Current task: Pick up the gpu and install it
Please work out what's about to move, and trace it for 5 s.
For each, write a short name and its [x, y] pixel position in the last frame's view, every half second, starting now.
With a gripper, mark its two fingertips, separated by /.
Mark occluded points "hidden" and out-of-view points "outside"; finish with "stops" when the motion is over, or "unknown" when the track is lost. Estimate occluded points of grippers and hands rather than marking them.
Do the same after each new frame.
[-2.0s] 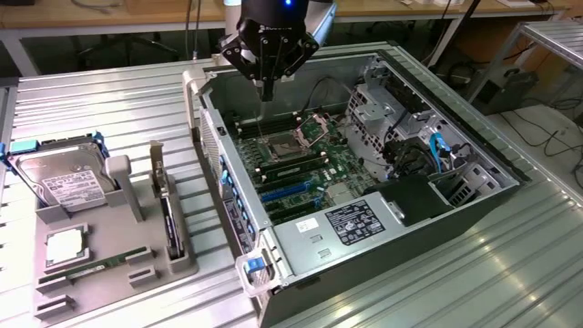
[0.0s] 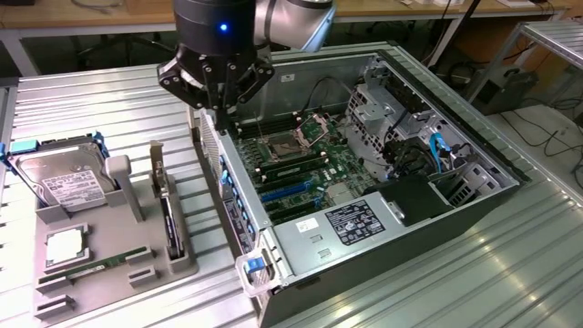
gripper: [223, 127]/[222, 127] [203, 136]/[203, 136] [183, 146]/[182, 146] [165, 155]/[164, 155] [160, 158]/[160, 158] [160, 158]/[160, 158] [160, 158]/[160, 158] [177, 170]/[151, 175] [176, 175]/[151, 180] [174, 180]/[149, 185] [175, 184]/[150, 190]

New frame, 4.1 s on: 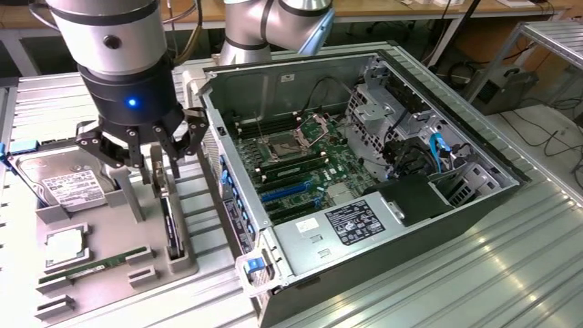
gripper: [176, 176]/[151, 181] [174, 181]/[149, 186] [175, 185]/[150, 190] [176, 189]/[151, 194] [177, 194]/[153, 199] [177, 197]/[154, 203] [178, 201]/[155, 206] [179, 204]/[157, 210] stops

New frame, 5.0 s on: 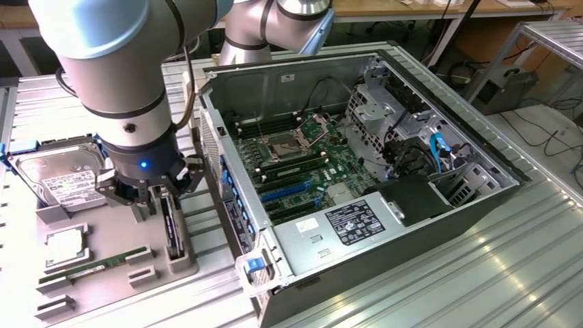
graphics card with black cooler: [169, 213] [168, 214] [167, 214] [167, 214] [168, 213] [168, 213] [167, 210] [166, 207] [164, 201] [162, 192] [161, 182]
gripper: [178, 207]/[156, 212] [173, 209]/[161, 211] [172, 209]/[161, 211] [172, 208]/[161, 212] [172, 208]/[161, 212] [172, 208]/[161, 211] [171, 204]/[159, 207] [170, 200]/[158, 204] [169, 196]/[157, 199] [168, 187]/[155, 191] [167, 176]/[154, 180]

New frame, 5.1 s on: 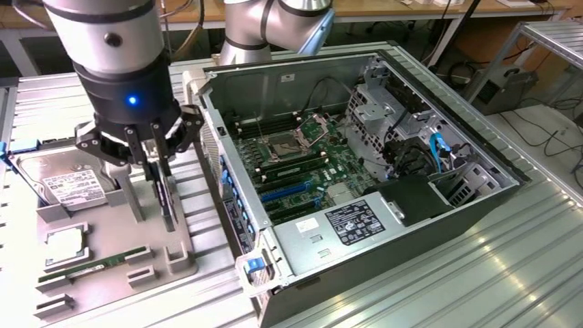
graphics card with black cooler: [160, 179] [162, 166] [166, 152] [175, 135] [196, 123] [219, 113] [240, 108] [258, 107] [275, 109] [285, 111] [292, 113]
gripper: [166, 173]/[153, 176] [166, 160]/[153, 163] [170, 147]/[156, 150] [180, 131]/[165, 134] [195, 115]/[180, 118] [216, 103]/[202, 105] [240, 97]/[227, 100] [258, 97]/[245, 99] [275, 99]/[263, 102] [290, 101]/[279, 103] [303, 103]/[292, 105]

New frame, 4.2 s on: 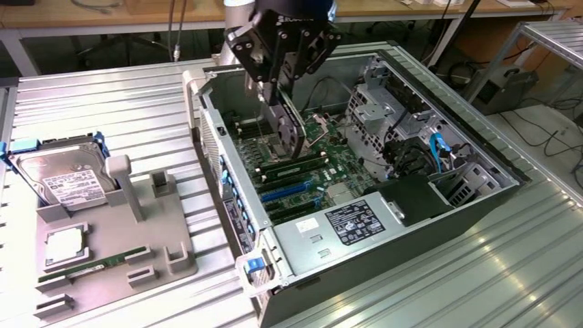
graphics card with black cooler: [281, 109] [288, 111] [294, 113] [300, 115] [304, 117] [304, 117] [311, 116] [320, 115] [325, 117] stops
gripper: [282, 100]/[270, 102] [295, 102]/[284, 104] [306, 104]/[295, 107] [307, 105]/[296, 107] [307, 105]/[296, 107] [307, 105]/[296, 107] [310, 105]/[300, 107] [327, 107]/[318, 109] [333, 109]/[324, 112] [332, 112]/[323, 115] [330, 114]/[323, 118]

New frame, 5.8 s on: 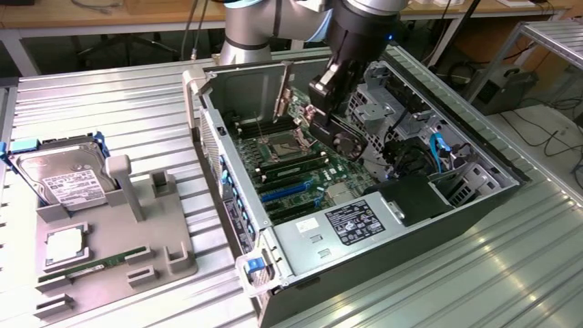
graphics card with black cooler: [321, 123] [319, 125] [317, 128] [316, 130] [315, 133] [314, 135] [314, 138] [313, 141] [313, 144] [303, 155] [290, 168]
gripper: [327, 118]/[322, 123] [326, 120]/[321, 126] [324, 123]/[321, 129] [323, 126]/[321, 132] [321, 129]/[320, 136] [320, 131]/[320, 139] [319, 133]/[320, 141] [319, 135]/[321, 142] [318, 137]/[322, 144] [308, 144]/[313, 151] [294, 164]/[298, 172]

